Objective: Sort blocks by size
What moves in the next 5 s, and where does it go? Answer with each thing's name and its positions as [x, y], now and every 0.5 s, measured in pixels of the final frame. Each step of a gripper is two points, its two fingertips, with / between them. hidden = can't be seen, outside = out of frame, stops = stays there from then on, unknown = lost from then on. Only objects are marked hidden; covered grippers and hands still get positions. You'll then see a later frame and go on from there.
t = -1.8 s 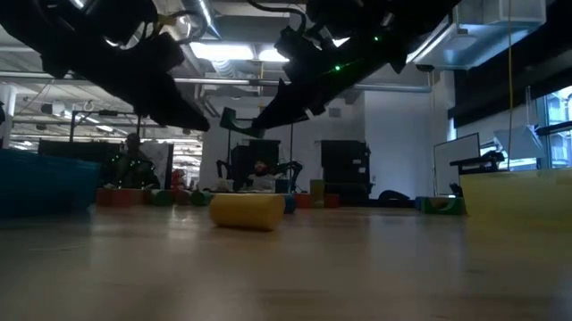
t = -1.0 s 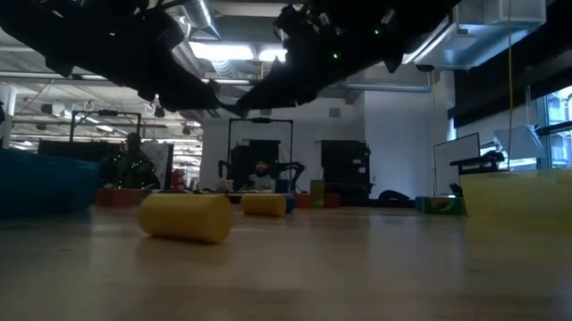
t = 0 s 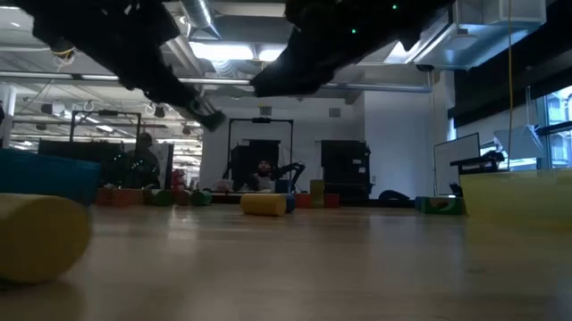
green arch block: [204, 114] [67, 126] hidden hidden hidden hidden hidden hidden hidden hidden hidden
robot's left gripper: [195, 105]/[190, 100] [75, 104]/[67, 97] [13, 125]/[4, 121] [14, 125]/[4, 121] [65, 95]/[55, 83] [120, 79]/[109, 64] [153, 87]/[141, 74] [157, 110]/[147, 101] stops
robot's right gripper: [256, 86]/[259, 96] [263, 100]/[265, 109] [262, 105]/[264, 113] [262, 105]/[264, 113] [262, 105]/[264, 113] [262, 106]/[264, 114] [263, 116]/[267, 122] [268, 183]/[279, 178] [262, 209]/[274, 199] [265, 214]/[273, 209] [264, 214]/[272, 208]

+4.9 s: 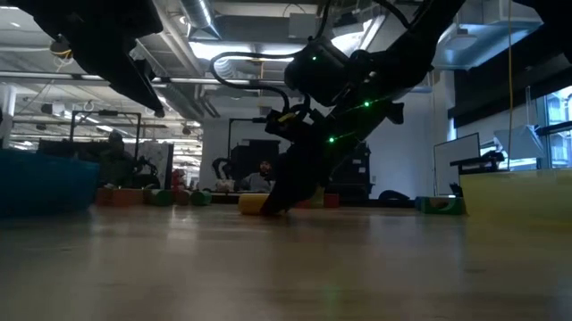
yellow cylinder block: [261, 204] [262, 204] [262, 204] [261, 205] [257, 206] [254, 206] [253, 199] [254, 190] [281, 165] [282, 186] [274, 207]
robot's right gripper: [265, 214]/[272, 209] [261, 206]/[268, 201] [264, 180]/[268, 178] [271, 181]/[273, 179] [264, 192]/[272, 190] [260, 211]/[267, 208] [262, 215]/[266, 212] [263, 196]/[266, 195] [286, 152]/[287, 153] [309, 158]/[310, 159] [283, 157]/[283, 161]

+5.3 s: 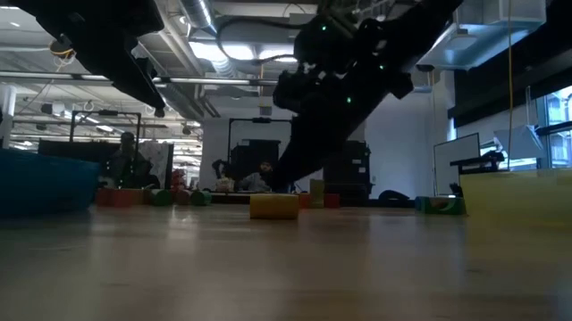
yellow cylinder block: [273, 207] [272, 207] [272, 208] [290, 183] [338, 151] [440, 123] [569, 92] hidden hidden hidden hidden
robot's left gripper: [162, 107]/[153, 99] [162, 106]/[153, 98] [162, 106]/[153, 98] [162, 107]/[153, 99] [169, 100]/[159, 92] [183, 84]/[172, 77] [187, 79]/[175, 73] [181, 86]/[169, 80] stops
robot's right gripper: [270, 187]/[273, 191] [267, 224]/[270, 221] [267, 225]/[270, 222] [282, 193]/[284, 192] [332, 157]/[331, 161] [430, 134]/[430, 142] outside outside outside outside [544, 52]/[554, 76]

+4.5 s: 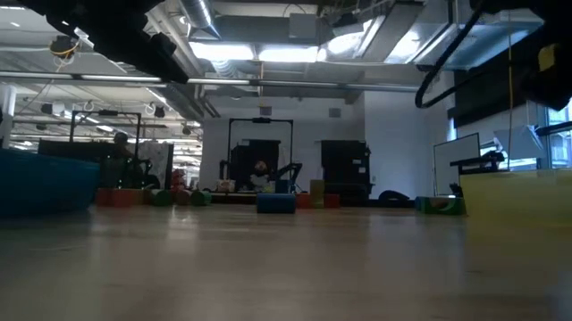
robot's left gripper: [185, 81]/[173, 75] [184, 83]/[172, 77] [182, 85]/[170, 79] [133, 99]/[112, 85] [52, 138]/[5, 121] [66, 137]/outside outside outside outside outside outside
robot's right gripper: outside [544, 52]/[554, 76] [323, 82]/[327, 86] [255, 151]/[259, 149] [233, 150]/[241, 153] [220, 136]/[231, 141] [212, 66]/[223, 80] [198, 3]/[211, 35] outside/[224, 25] stops

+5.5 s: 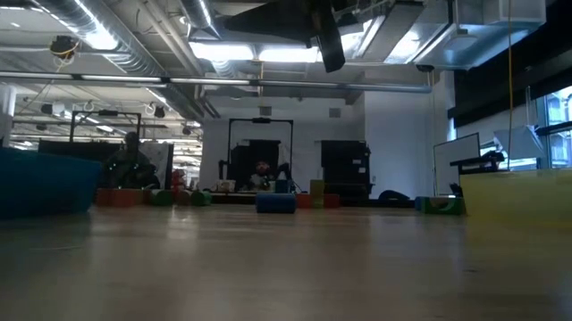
robot's left gripper: outside outside outside outside outside outside [164, 1]/outside outside outside outside outside
robot's right gripper: outside/[227, 27] outside/[227, 27] outside/[228, 29] [206, 3]/[226, 38] [206, 12]/[226, 44] [196, 36]/[218, 66] outside/[201, 5] outside outside outside outside

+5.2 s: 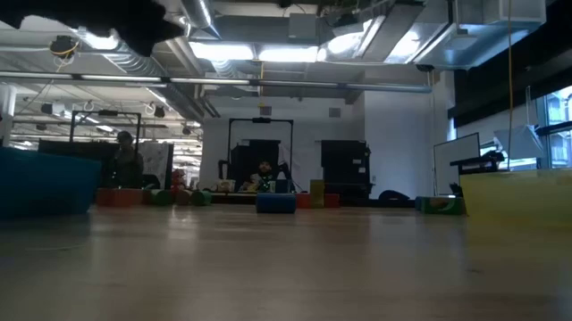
yellow cylinder block: hidden [320, 16] [417, 56] hidden hidden hidden hidden hidden hidden hidden hidden
robot's left gripper: [181, 33]/[165, 18] [161, 60]/[146, 50] [159, 69]/[142, 59] [160, 66]/[144, 56] [162, 61]/[146, 51] [166, 51]/[150, 40] [165, 52]/[150, 41] [165, 54]/[149, 43] [162, 60]/[146, 50] stops
robot's right gripper: outside outside/[307, 11] [435, 58]/[447, 71] outside outside outside outside [443, 81]/[461, 88] [318, 139]/[330, 137] [276, 182]/[287, 178] [275, 214]/[285, 210]

